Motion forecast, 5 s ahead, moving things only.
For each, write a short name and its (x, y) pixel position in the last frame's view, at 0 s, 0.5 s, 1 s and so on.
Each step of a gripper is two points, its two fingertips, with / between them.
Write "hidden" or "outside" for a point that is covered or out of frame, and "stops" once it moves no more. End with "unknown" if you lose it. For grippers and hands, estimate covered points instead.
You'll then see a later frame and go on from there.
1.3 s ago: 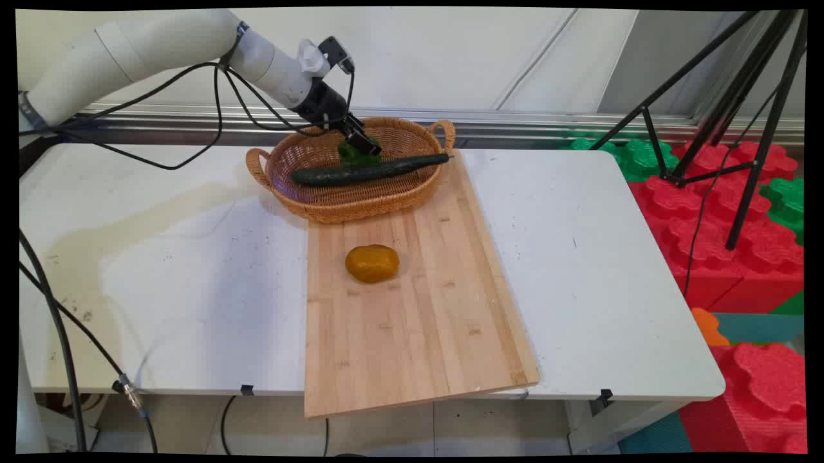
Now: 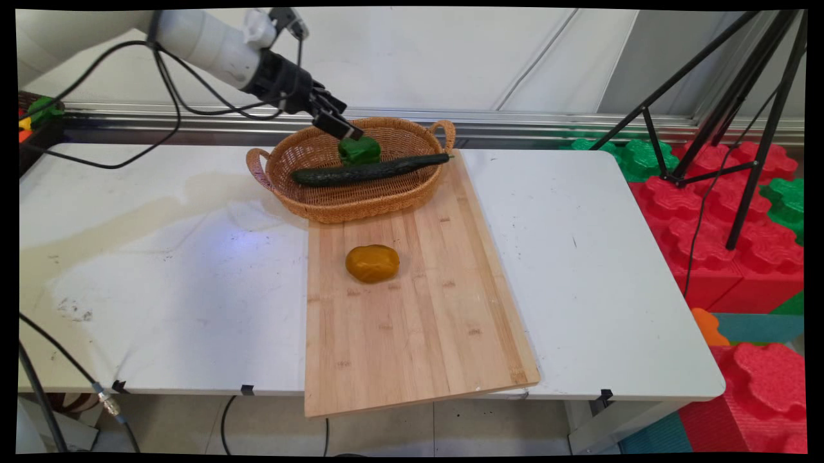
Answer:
black robot gripper: (359, 135)/(345, 107) (341, 133)/(326, 105) (329, 134)/(317, 105) (326, 151)/(316, 119) (332, 198)/(327, 160) (346, 240)/(344, 199) (358, 264)/(359, 223) (370, 283)/(373, 243) (379, 285)/(377, 251) (381, 283)/(378, 250) (379, 268)/(376, 234)

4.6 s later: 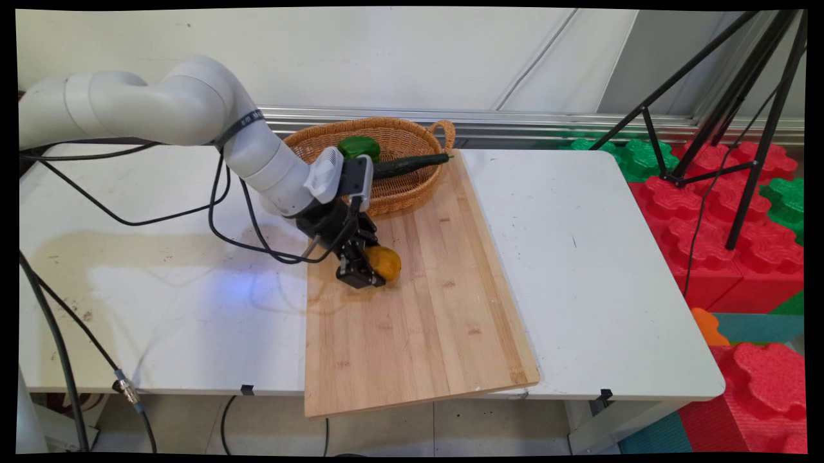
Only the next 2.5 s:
yellow-brown potato: (376, 264) (371, 243) (353, 209) (333, 173) (323, 159) (322, 162)
black robot gripper: (381, 283)/(379, 250) (379, 264)/(375, 230) (360, 228)/(356, 197) (340, 192)/(335, 163) (329, 177)/(323, 149) (327, 179)/(321, 153)

